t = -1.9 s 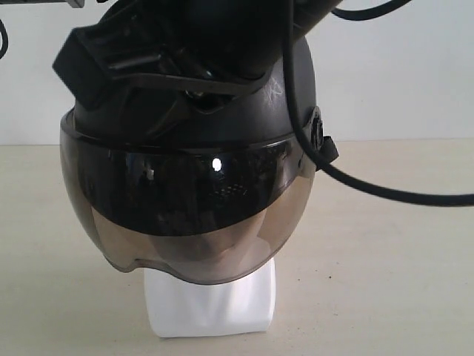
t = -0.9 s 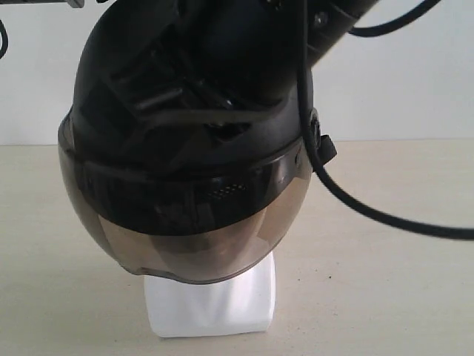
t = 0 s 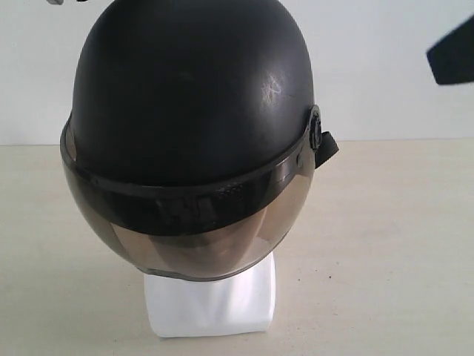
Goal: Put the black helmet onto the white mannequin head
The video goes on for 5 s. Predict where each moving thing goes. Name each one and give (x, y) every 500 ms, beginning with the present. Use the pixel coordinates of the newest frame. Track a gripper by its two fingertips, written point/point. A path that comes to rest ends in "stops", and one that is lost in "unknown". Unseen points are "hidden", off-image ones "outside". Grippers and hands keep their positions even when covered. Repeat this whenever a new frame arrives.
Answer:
left gripper: outside outside (73, 30)/(74, 45) (56, 22)/(57, 38) (52, 14)/(54, 31) (55, 12)/(58, 29) (67, 13)/(70, 31) (68, 13)/(70, 32) (68, 9)/(70, 28) stops
right gripper: (430, 53)/(439, 78) (403, 121)/(414, 157) (415, 150)/(421, 184) outside (416, 180)/(411, 196) (398, 130)/(383, 161) outside outside outside outside outside

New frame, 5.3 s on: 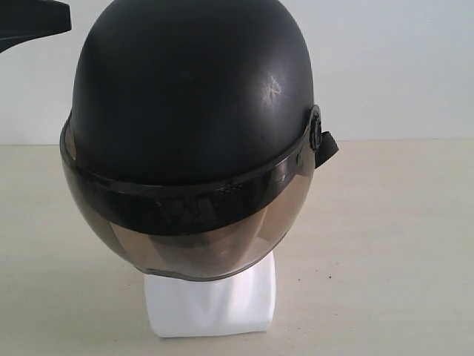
left gripper: (69, 8)/(70, 27) (69, 9)/(70, 27) (60, 7)/(61, 26) outside outside outside outside outside outside outside outside
right gripper: outside outside (448, 166)/(459, 197) (437, 171)/(439, 195) (440, 176)/(432, 194) (461, 181)/(453, 199) (464, 189)/(456, 207) outside outside outside outside

